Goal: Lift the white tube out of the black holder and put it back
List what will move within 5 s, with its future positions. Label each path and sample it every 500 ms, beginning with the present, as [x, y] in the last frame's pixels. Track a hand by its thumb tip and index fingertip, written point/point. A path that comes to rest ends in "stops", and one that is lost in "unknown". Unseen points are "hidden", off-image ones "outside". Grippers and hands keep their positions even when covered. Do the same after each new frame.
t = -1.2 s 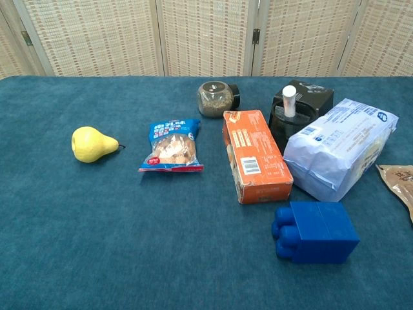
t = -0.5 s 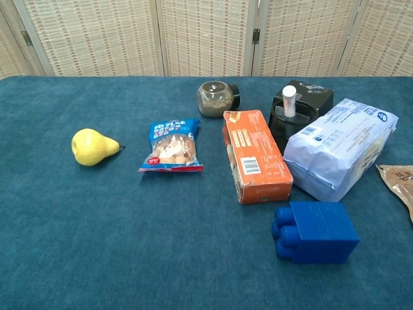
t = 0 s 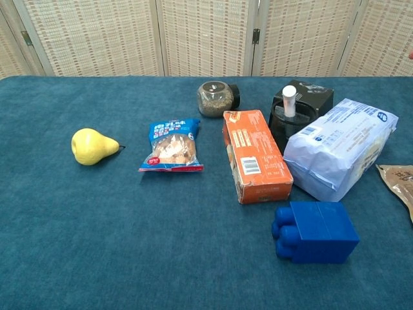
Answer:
translucent tube with white cap: [290, 116] [290, 116] [290, 116] [290, 116] [293, 108] [314, 78] [369, 47] [394, 40] [399, 39] [397, 43] [392, 41]
robot hand: [412, 107]/[409, 56] [349, 114]/[339, 80] [296, 117]/[295, 95] [285, 115]/[288, 92] [287, 106]/[291, 86] [313, 70]/[319, 57] [371, 32]/[376, 21] [394, 25]/[399, 14] [398, 23]/[404, 12] [399, 25]/[403, 14] [394, 24]/[399, 14]

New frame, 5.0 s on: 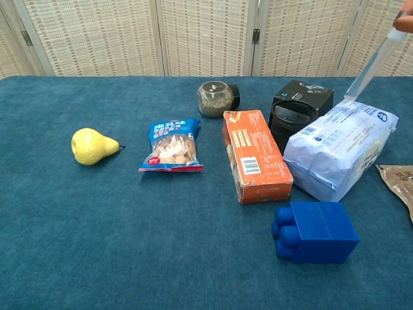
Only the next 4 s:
translucent tube with white cap: [392, 41] [396, 30] [411, 39] [392, 29] [360, 34] [322, 60] [303, 88] [307, 103] [316, 106]
robot hand: [394, 24]/[399, 14] [403, 6]/[410, 0] [406, 28]/[412, 15] [395, 9]/[402, 5] [361, 14]/[369, 8] [319, 46]/[326, 36] [298, 78]/[304, 69] [320, 87]/[321, 56] [357, 77]/[353, 16]

